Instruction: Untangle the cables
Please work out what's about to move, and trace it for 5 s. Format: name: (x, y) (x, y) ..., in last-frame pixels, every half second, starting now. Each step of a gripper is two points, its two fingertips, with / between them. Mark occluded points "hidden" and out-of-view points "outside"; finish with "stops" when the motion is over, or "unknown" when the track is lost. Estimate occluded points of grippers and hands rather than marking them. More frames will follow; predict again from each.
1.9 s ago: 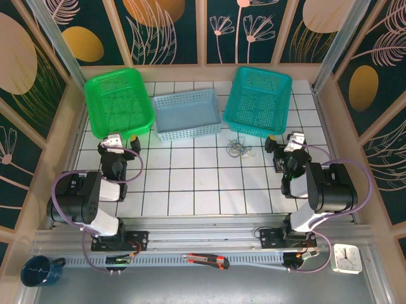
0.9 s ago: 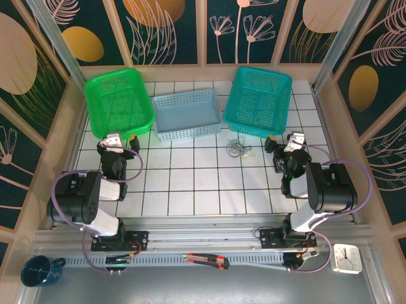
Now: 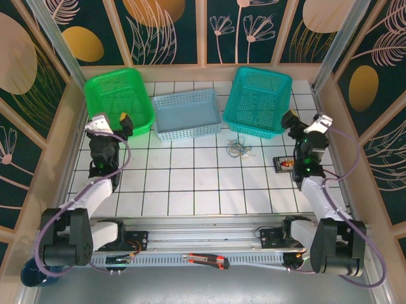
blue cable: (237, 148) (237, 148) (237, 148) (213, 158) (190, 168) (190, 168) (190, 167) (193, 163) (197, 158) (201, 154) (206, 157)
yellow cable: (240, 149) (240, 149) (240, 150) (216, 160) (192, 170) (192, 169) (192, 169) (193, 166) (194, 162) (196, 159) (204, 162)
white cable: (243, 150) (243, 150) (243, 150) (219, 161) (195, 172) (195, 171) (195, 171) (194, 167) (193, 162) (195, 159) (204, 162)
blue cable: (236, 148) (236, 148) (236, 148) (212, 158) (188, 168) (188, 168) (188, 168) (192, 164) (196, 160) (200, 157) (205, 159)
robot's left gripper: (99, 121)/(122, 114) (123, 113)/(142, 107) (149, 119)/(167, 115) (151, 120)/(170, 115) (153, 121)/(170, 116) (154, 131)/(171, 126) (156, 134)/(172, 128) (157, 134)/(172, 128) (157, 134)/(172, 127) (157, 136)/(173, 130) (158, 137)/(173, 131)
robot's right gripper: (292, 111)/(311, 122) (242, 133)/(259, 137) (236, 139)/(253, 143) (208, 156)/(222, 155) (194, 149)/(209, 147) (204, 168)/(216, 167) (206, 180)/(213, 180) (201, 178)/(206, 178) (200, 169)/(200, 169) (199, 155)/(199, 155) (204, 158)/(209, 158)

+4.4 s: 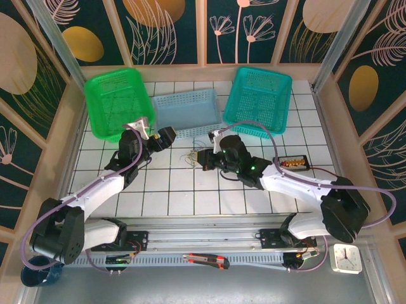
blue cable: (200, 154) (205, 156) (210, 159) (215, 161) (215, 161) (215, 161) (214, 161) (213, 162) (210, 160) (203, 156) (200, 157)
yellow cable: (195, 158) (203, 161) (210, 164) (218, 167) (218, 166) (218, 165) (218, 165) (214, 165) (210, 163) (204, 160) (200, 161)
white cable: (193, 158) (202, 161) (211, 165) (221, 168) (220, 167) (220, 166) (219, 165) (215, 165) (210, 163) (204, 159) (200, 160)
blue cable: (199, 156) (204, 158) (209, 160) (214, 162) (214, 162) (213, 162) (213, 162) (211, 164) (208, 163) (201, 160) (198, 162)
robot's left gripper: (157, 136)/(173, 130) (158, 137)/(173, 131) (159, 138)/(174, 132) (159, 138)/(174, 132) (159, 138)/(174, 132) (160, 139)/(175, 133) (160, 139)/(175, 133) (161, 140)/(176, 133) (164, 141)/(178, 135) (173, 148)/(186, 146) (185, 149)/(200, 152)
robot's right gripper: (197, 155)/(197, 155) (204, 159)/(208, 158) (211, 154)/(221, 154) (211, 156)/(222, 152) (216, 164)/(227, 160) (216, 170)/(229, 165) (220, 170)/(231, 166) (225, 166)/(225, 166) (218, 151)/(218, 150) (211, 147)/(211, 147) (205, 147)/(205, 147)

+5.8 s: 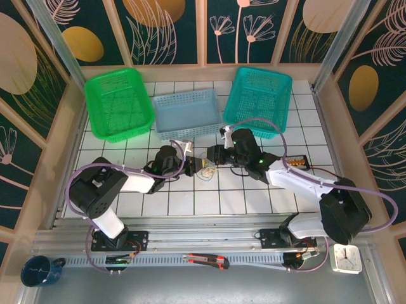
blue cable: (207, 166) (219, 167) (219, 166) (218, 166) (218, 166) (218, 165) (219, 165) (219, 163) (215, 161) (210, 154) (206, 144)
yellow cable: (207, 170) (219, 170) (219, 170) (219, 170) (219, 170) (220, 169) (221, 169) (220, 168) (216, 167) (211, 167) (205, 168)
white cable: (208, 168) (221, 168) (221, 168) (222, 168) (222, 167) (222, 167) (223, 167) (221, 166) (216, 164) (211, 161) (207, 157)
blue cable: (205, 171) (216, 169) (216, 169) (216, 169) (216, 168) (216, 168) (216, 167) (216, 168) (213, 168) (208, 166) (204, 163)
robot's left gripper: (202, 161)/(204, 161) (202, 161)/(204, 161) (201, 157)/(207, 159) (200, 155)/(208, 157) (200, 155)/(209, 157) (200, 154)/(209, 156) (201, 153)/(209, 156) (202, 150)/(212, 153) (207, 151)/(218, 157) (206, 150)/(213, 154) (203, 161)/(206, 162)
robot's right gripper: (207, 152)/(209, 152) (217, 150)/(225, 150) (238, 165)/(249, 169) (237, 167)/(246, 172) (233, 167)/(240, 171) (234, 171)/(239, 174) (237, 172)/(237, 172) (232, 156)/(232, 156) (217, 149)/(217, 149) (207, 147)/(207, 147) (205, 123)/(205, 123)

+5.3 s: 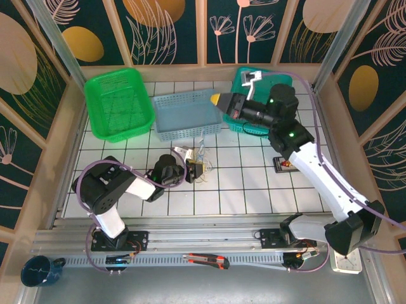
blue cable: (203, 138) (203, 144) (203, 150) (203, 153) (206, 149) (213, 140) (220, 139) (219, 140) (214, 136) (214, 125) (252, 83)
yellow cable: (202, 169) (202, 170) (203, 171) (203, 171) (203, 170) (210, 162) (213, 161) (213, 162) (210, 158) (210, 163) (202, 170)
white cable: (204, 155) (205, 159) (205, 163) (206, 164) (207, 162) (214, 157) (218, 152) (215, 150) (210, 146) (210, 140) (224, 125)
blue cable: (202, 161) (203, 163) (204, 165) (205, 165) (206, 164) (211, 159) (216, 157) (216, 156) (211, 152) (209, 155) (203, 160)
robot's left gripper: (200, 164)/(204, 165) (195, 163)/(205, 167) (192, 151)/(204, 157) (197, 144)/(205, 147) (199, 152)/(199, 152) (200, 144)/(200, 144) (188, 155)/(202, 160) (195, 154)/(210, 161) (205, 152)/(219, 160) (210, 158)/(210, 158) (202, 165)/(202, 165)
robot's right gripper: (212, 99)/(212, 99) (210, 106)/(210, 106) (206, 124)/(206, 124) (205, 126)/(205, 126) (212, 122)/(212, 122) (229, 98)/(229, 98) (228, 108)/(228, 108) (220, 108)/(220, 108) (215, 110)/(215, 110) (222, 95)/(222, 95) (282, 42)/(282, 42)

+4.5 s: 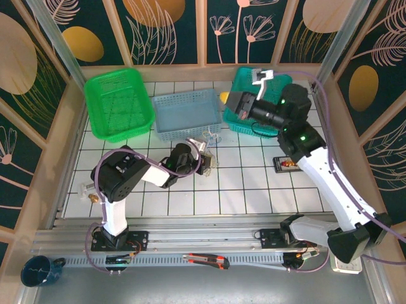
blue cable: (214, 125) (252, 83) (284, 68) (274, 75) (265, 82) (251, 88) (236, 94) (225, 100) (219, 103) (201, 116) (194, 116)
yellow cable: (210, 163) (202, 170) stops
white cable: (210, 140) (224, 125) (241, 129) (236, 146) (232, 162) (231, 165) stops
blue cable: (209, 155) (203, 160) (202, 163) (204, 161) (207, 159) stops
robot's left gripper: (210, 158)/(211, 158) (202, 165)/(202, 165) (201, 165)/(202, 165) (201, 165)/(203, 166) (193, 161)/(209, 167) (189, 158)/(206, 165) (185, 145)/(202, 153) (185, 137)/(204, 147) (181, 139)/(200, 151) (185, 131)/(204, 146) (189, 130)/(204, 141)
robot's right gripper: (221, 96)/(221, 96) (281, 43)/(281, 43) (322, 16)/(322, 16) (339, 5)/(339, 5) (288, 39)/(288, 39) (258, 57)/(258, 57) (237, 66)/(237, 66) (228, 71)/(228, 71) (220, 75)/(220, 75) (200, 88)/(200, 88) (192, 90)/(192, 90)

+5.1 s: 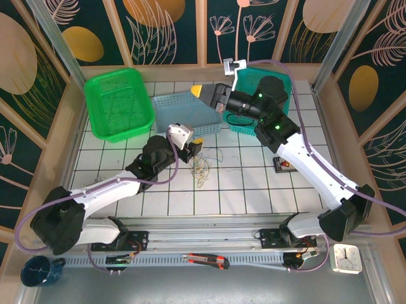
blue cable: (193, 116) (205, 106) (203, 93) (196, 99) (186, 110) (174, 119) stops
robot's left gripper: (192, 131)/(201, 138) (194, 144)/(194, 144) (177, 142)/(188, 147) (161, 138)/(181, 141) (157, 133)/(176, 132) (154, 129)/(174, 127) (165, 126)/(185, 125) (174, 125)/(194, 125) (178, 126)/(197, 127) stops
robot's right gripper: (192, 89)/(192, 89) (219, 63)/(219, 63) (217, 48)/(217, 48) (196, 58)/(196, 58) (176, 92)/(181, 94) (185, 98)/(194, 99) (210, 119)/(219, 120) (232, 154)/(242, 159) (231, 167)/(241, 177) (229, 166)/(237, 174) (237, 161)/(237, 161)

